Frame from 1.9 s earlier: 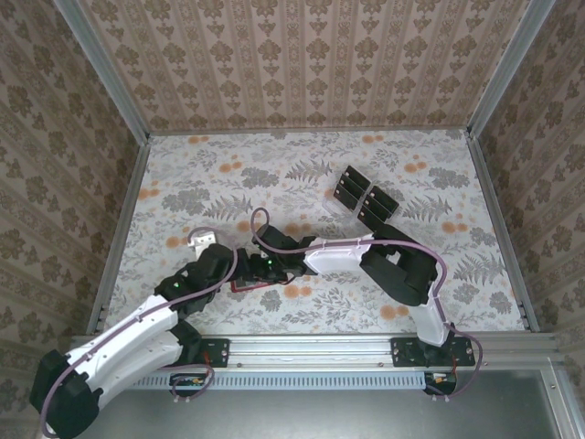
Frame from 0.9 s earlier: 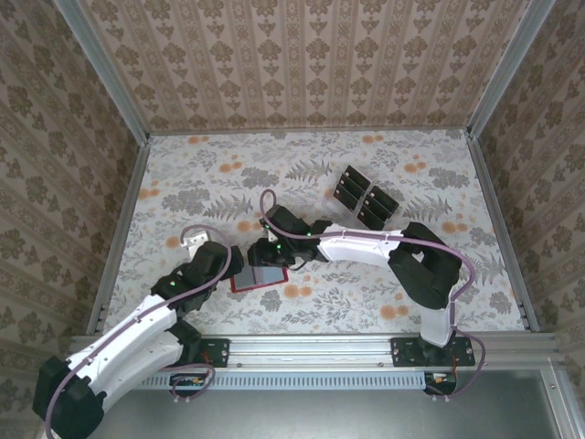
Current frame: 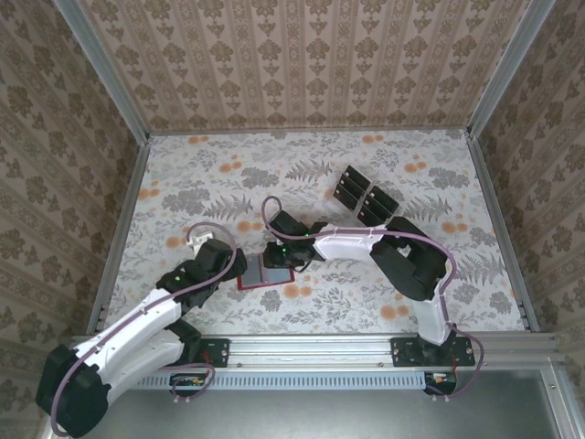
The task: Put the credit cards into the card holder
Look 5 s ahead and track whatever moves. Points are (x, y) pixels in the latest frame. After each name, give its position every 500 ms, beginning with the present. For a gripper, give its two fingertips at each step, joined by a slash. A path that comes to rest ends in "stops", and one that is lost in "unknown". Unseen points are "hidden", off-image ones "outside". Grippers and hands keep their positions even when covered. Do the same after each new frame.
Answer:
red card holder: (265, 270) (278, 269) stops
black credit card: (370, 219) (370, 219) (370, 219) (370, 219) (370, 219) (370, 219) (368, 219) (367, 219) (364, 219) (358, 216) (344, 221)
robot's left gripper: (205, 265)/(236, 256) (208, 265)/(240, 257) (217, 263)/(249, 257) (221, 262)/(252, 257) stops
robot's right gripper: (269, 262)/(275, 262) (280, 263)/(288, 263) (307, 203)/(321, 203) (363, 205)/(378, 202) (366, 213)/(379, 209) (368, 218)/(378, 215) (370, 220)/(377, 218) (369, 219)/(376, 217) (370, 219)/(374, 217) (366, 218)/(367, 218) (360, 208)/(360, 208)

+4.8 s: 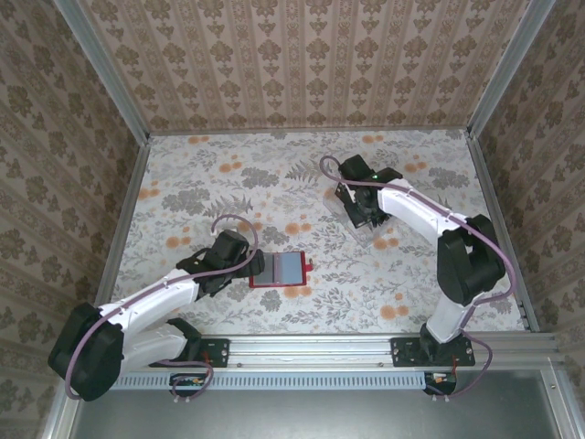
black credit card: (355, 214) (328, 232) (302, 249) (287, 260) (288, 262) (286, 260) (282, 256) (280, 257) (279, 259) (278, 263) (276, 266)
robot's left gripper: (225, 262)/(256, 258) (223, 263)/(255, 259) (221, 262)/(253, 259) (222, 263)/(253, 260) (225, 265)/(256, 263) (223, 270)/(254, 266) (221, 271)/(253, 266) stops
robot's right gripper: (364, 215)/(364, 215) (334, 222)/(334, 222) (291, 256)/(291, 256) (289, 259)/(289, 259) (292, 260)/(292, 260) (292, 259)/(292, 259) (288, 256)/(288, 256) (285, 257)/(285, 257) (284, 260)/(284, 260) (284, 263)/(284, 263) (283, 267)/(283, 267)

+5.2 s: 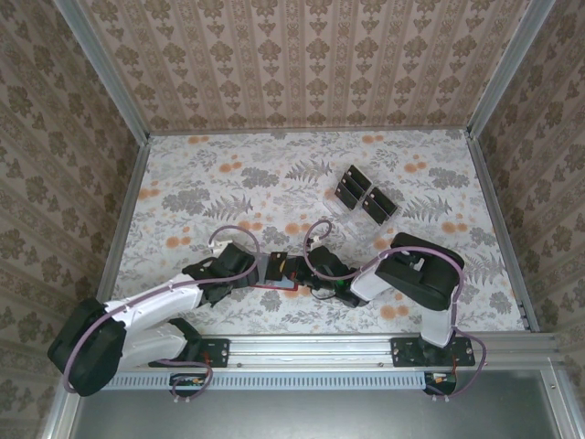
red card holder: (272, 272) (272, 273) (272, 274) (273, 273) (277, 270) (281, 266) (285, 266) (288, 267) stops
robot's right gripper: (282, 267)/(282, 267) (280, 270)/(280, 270) (277, 273)/(277, 273) (271, 271)/(271, 271) (264, 265)/(271, 269) (278, 256)/(287, 260) (293, 257)/(303, 259) (298, 260)/(300, 260) (292, 262)/(293, 262) (287, 264)/(289, 264) (280, 266)/(286, 266)

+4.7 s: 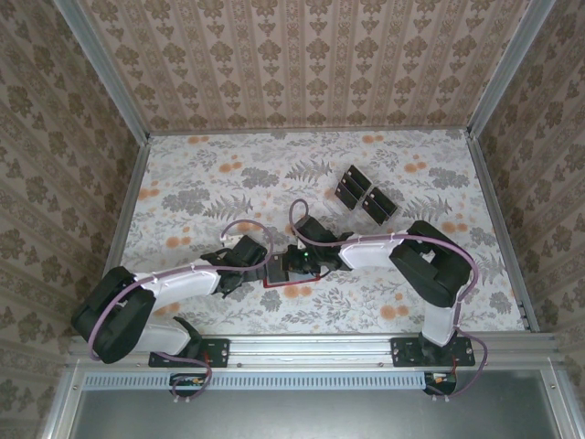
robot's left gripper: (224, 269)/(256, 264) (223, 265)/(254, 259) (217, 271)/(249, 265) (218, 271)/(250, 266) (221, 270)/(252, 266) (222, 269)/(254, 265) (215, 266)/(247, 260) (216, 264)/(248, 259) (225, 267)/(257, 264) (228, 266)/(260, 264) (239, 263)/(271, 263)
robot's right gripper: (284, 267)/(285, 267) (280, 259)/(288, 260) (286, 260)/(287, 260) (288, 264)/(288, 264) (286, 269)/(286, 269) (281, 269)/(281, 269) (282, 260)/(284, 260) (294, 257)/(306, 255) (293, 249)/(306, 247) (291, 258)/(303, 255) (283, 256)/(295, 256)

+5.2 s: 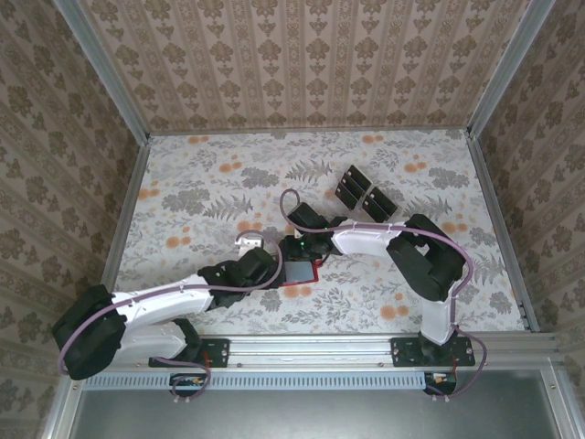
robot's left gripper: (245, 266)/(276, 267) (251, 266)/(283, 268) (257, 264)/(288, 267) (253, 266)/(285, 269) (253, 267)/(285, 269) (253, 267)/(284, 270) (249, 264)/(281, 266) (221, 262)/(254, 258) (215, 267)/(248, 262) (214, 268)/(247, 263) (218, 265)/(250, 260)
robot's right gripper: (282, 256)/(294, 256) (282, 256)/(293, 256) (282, 256)/(293, 256) (287, 254)/(299, 254) (295, 260)/(307, 261) (290, 257)/(302, 258) (284, 257)/(295, 259) (266, 262)/(277, 263) (259, 267)/(270, 268) (277, 221)/(289, 221) (336, 175)/(349, 176)

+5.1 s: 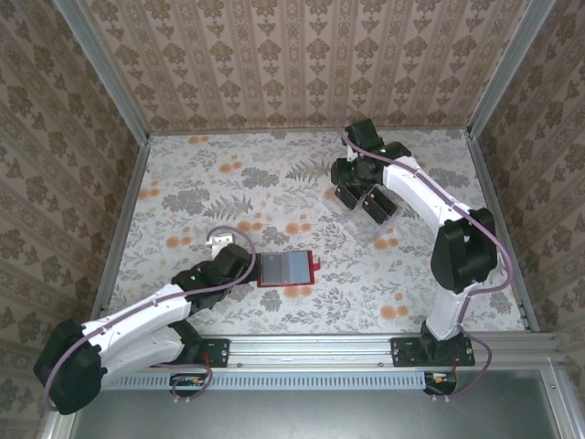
black credit card: (346, 197) (346, 197) (346, 196) (344, 195) (336, 191) (335, 190) (335, 191) (337, 180) (311, 223) (304, 236) (298, 249)
robot's left gripper: (219, 264)/(251, 259) (220, 263)/(252, 259) (220, 263)/(251, 258) (220, 263)/(252, 258) (220, 263)/(252, 258) (220, 263)/(252, 258) (220, 263)/(252, 258) (220, 263)/(252, 259) (224, 261)/(256, 260) (233, 262)/(265, 265) (234, 264)/(266, 267)
robot's right gripper: (337, 177)/(349, 177) (343, 193)/(353, 189) (346, 193)/(354, 189) (346, 194)/(352, 191) (346, 193)/(350, 192) (345, 193)/(348, 191) (347, 193)/(347, 193) (344, 181)/(344, 181) (315, 222)/(315, 222) (306, 245)/(306, 245) (302, 255)/(302, 255)

